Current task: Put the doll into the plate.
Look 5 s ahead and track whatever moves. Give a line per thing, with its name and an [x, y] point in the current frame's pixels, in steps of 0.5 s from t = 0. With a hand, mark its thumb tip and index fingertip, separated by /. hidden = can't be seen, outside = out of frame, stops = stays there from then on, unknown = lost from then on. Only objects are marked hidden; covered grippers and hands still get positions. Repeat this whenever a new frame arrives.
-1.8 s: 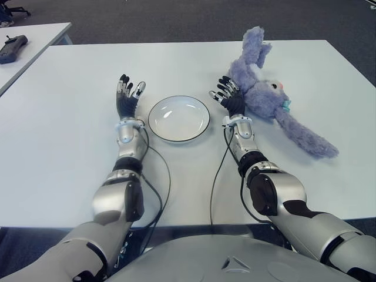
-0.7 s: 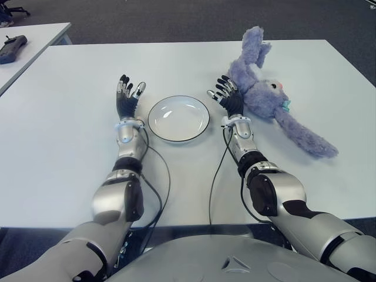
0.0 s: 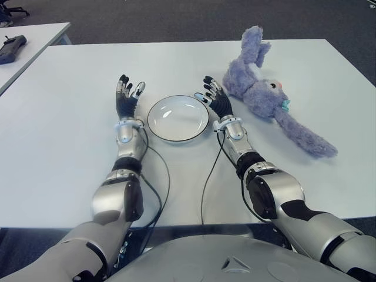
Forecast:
right robot hand: [196, 95]/[206, 76] [190, 97]/[198, 72] [184, 99]/[191, 68] [185, 100]/[191, 63] [186, 102]/[190, 58] [190, 102]/[193, 54] [200, 81]/[214, 44] [203, 79]/[219, 46] [207, 77]/[224, 47] [209, 75]/[227, 46] [211, 73]/[229, 45]

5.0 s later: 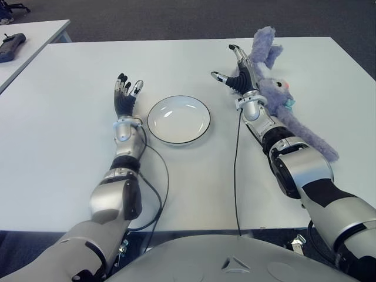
right robot hand: [211, 73]/[229, 45] [218, 64]/[237, 35] [221, 55]/[246, 16] [224, 47]/[255, 0] [229, 45]/[264, 1] [237, 47]/[268, 7] [246, 49]/[273, 12] [249, 55]/[272, 22] [248, 63]/[267, 34] [247, 72]/[263, 46] [245, 74]/[260, 49]

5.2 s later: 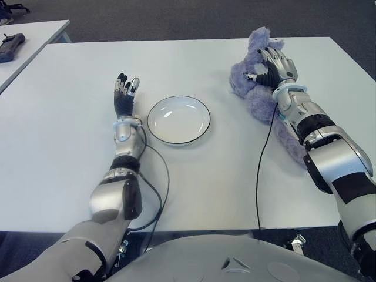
purple plush rabbit doll: [270, 96] [271, 99] [273, 105] [273, 111] [274, 116] [275, 120] [276, 122] [277, 123] [276, 124] stops
right robot hand: [244, 75]/[258, 51] [248, 80]/[259, 54] [250, 93]/[257, 66] [250, 112]/[253, 83] [250, 121]/[252, 90] [251, 125]/[252, 95] [255, 119]/[255, 99] [260, 109]/[258, 102] [259, 110]/[260, 104] [258, 110]/[261, 105] [257, 112]/[262, 107]

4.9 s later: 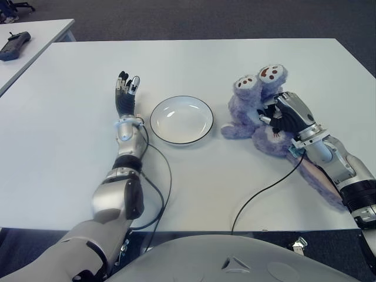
purple plush rabbit doll: [274, 125] [272, 124] [270, 123] [269, 123] [269, 123] [269, 123] [268, 123] [267, 122] [267, 122] [263, 119] [260, 115]
left robot hand: [137, 77]/[123, 72] [137, 77]/[122, 72] [136, 77]/[122, 72] [136, 77]/[122, 72] [135, 76]/[121, 72] [133, 76]/[119, 72] [132, 76]/[118, 72] [131, 76]/[117, 72] stops
right robot hand: [258, 111]/[263, 106] [252, 117]/[260, 111] [248, 121]/[258, 114] [248, 120]/[257, 114] [247, 119]/[256, 113] [247, 119]/[256, 113] [248, 122]/[255, 113] [248, 126]/[254, 112] [248, 130]/[253, 111] [249, 136]/[251, 104] [248, 140]/[249, 110]

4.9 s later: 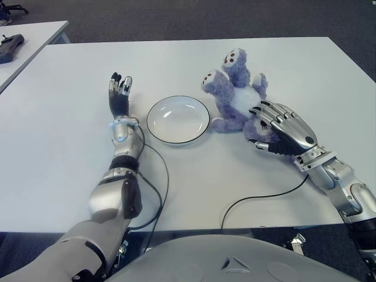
left robot hand: [129, 77]/[115, 73] [129, 77]/[115, 73] [129, 77]/[115, 73] [128, 77]/[115, 73] [127, 76]/[115, 73] [126, 76]/[114, 73] [125, 76]/[113, 73] [123, 76]/[113, 73] stops
right robot hand: [248, 140]/[249, 110] [248, 140]/[249, 110] [249, 138]/[251, 109] [249, 135]/[252, 107] [248, 133]/[250, 107] [247, 123]/[249, 114] [248, 114]/[253, 112] [250, 107]/[259, 108] [251, 103]/[262, 106] [247, 106]/[257, 103] [240, 112]/[247, 90]

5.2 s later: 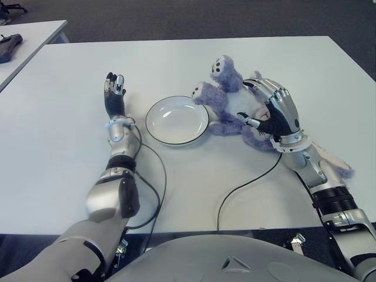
purple plush rabbit doll: [256, 116] [255, 117] [254, 117] [253, 117] [254, 116] [255, 116] [256, 115] [261, 111] [269, 104] [272, 99] [274, 96]
left robot hand: [120, 75]/[110, 73] [120, 75]/[110, 73] [119, 76]/[110, 73] [118, 76]/[109, 73] [117, 76]/[108, 73] [115, 76]/[107, 73] stops
right robot hand: [238, 114]/[243, 82] [236, 122]/[240, 90] [234, 130]/[237, 98] [233, 137]/[235, 105] [236, 138]/[238, 106] [238, 139]/[240, 107] [241, 139]/[243, 108] [246, 135]/[250, 104] [254, 124]/[261, 96] [257, 117]/[266, 91] [258, 115]/[267, 88]

